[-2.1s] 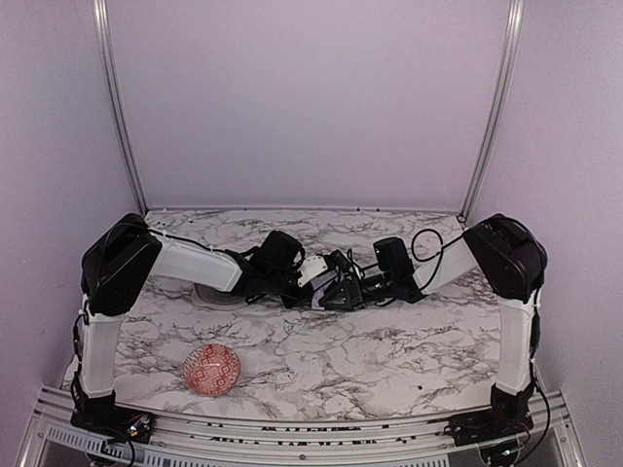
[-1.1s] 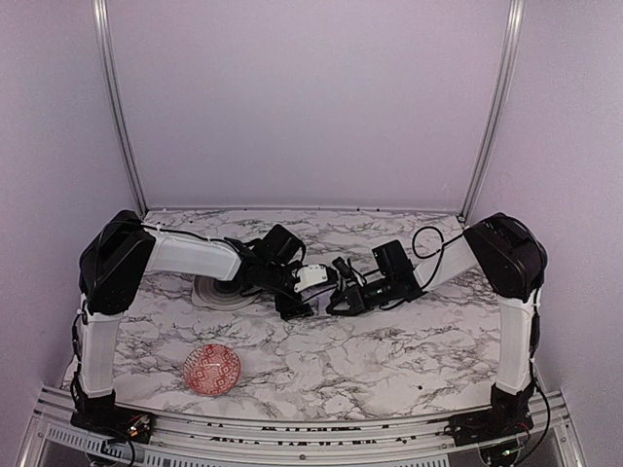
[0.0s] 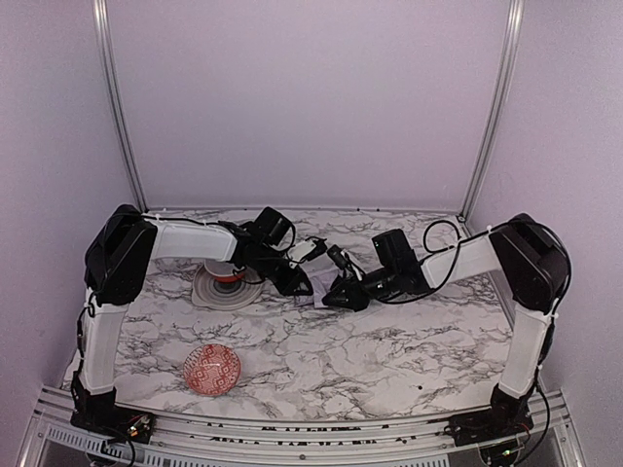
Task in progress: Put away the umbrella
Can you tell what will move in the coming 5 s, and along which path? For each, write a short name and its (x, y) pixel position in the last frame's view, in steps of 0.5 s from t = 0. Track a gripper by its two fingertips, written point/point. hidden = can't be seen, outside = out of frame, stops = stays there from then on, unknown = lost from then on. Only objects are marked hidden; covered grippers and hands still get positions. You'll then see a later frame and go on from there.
lavender folding umbrella: (340, 276) (340, 274) (340, 273) (340, 268) (340, 266) (347, 304) (352, 329) (351, 329) (353, 329) (348, 312) (328, 261)
robot's left gripper: (307, 288)/(309, 291) (305, 288)/(307, 289) (303, 289)/(305, 290) (305, 284)/(307, 285) (304, 282)/(306, 283) (305, 315)/(305, 322) (292, 289)/(291, 328) (238, 218)/(264, 249) (222, 201)/(255, 225) (218, 205)/(250, 232) (212, 203)/(246, 230)
robot's right gripper: (324, 303)/(324, 303) (328, 296)/(328, 296) (326, 293)/(326, 293) (328, 299)/(330, 296) (343, 301)/(349, 293) (350, 234)/(364, 217) (342, 273)/(354, 254) (304, 323)/(310, 291) (312, 338)/(315, 309) (318, 333)/(319, 317) (297, 290)/(302, 273)

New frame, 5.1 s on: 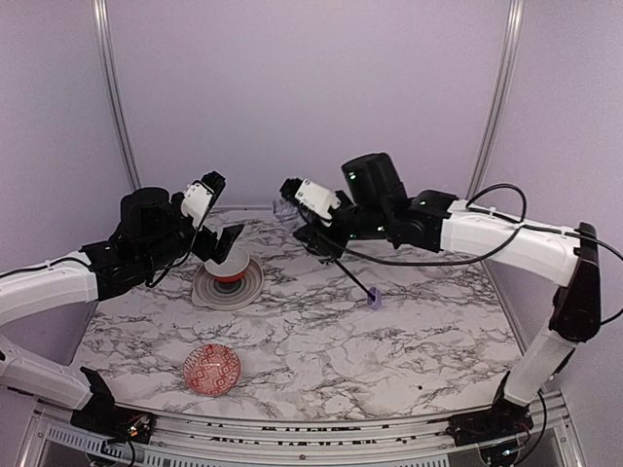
lavender folding umbrella: (323, 247) (341, 173) (340, 184) (339, 207) (335, 216) (363, 77) (325, 258) (332, 256) (346, 276) (356, 306) (358, 311)
robot's left gripper: (207, 201)/(242, 227) (198, 195)/(236, 217) (184, 198)/(225, 210) stops
robot's right gripper: (298, 236)/(307, 220) (330, 168)/(344, 160) (341, 117)/(357, 113) (332, 225)/(346, 221) (327, 202)/(341, 195) (358, 57)/(378, 52) (317, 272)/(328, 264) (322, 267)/(334, 260) (338, 269)/(351, 262) (346, 316)/(364, 306) (336, 299)/(366, 282)

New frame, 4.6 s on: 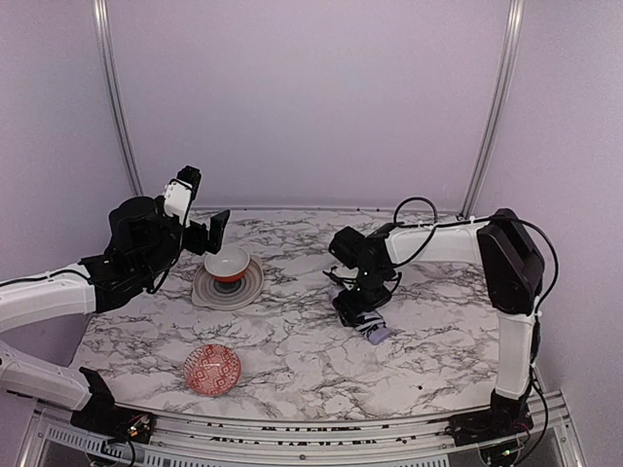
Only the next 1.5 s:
robot's left gripper: (188, 197)/(228, 213) (189, 197)/(228, 213) (185, 197)/(226, 212) (149, 211)/(189, 212)
robot's right gripper: (345, 323)/(369, 308) (346, 266)/(377, 254) (440, 239)/(471, 245) (475, 247)/(506, 259)

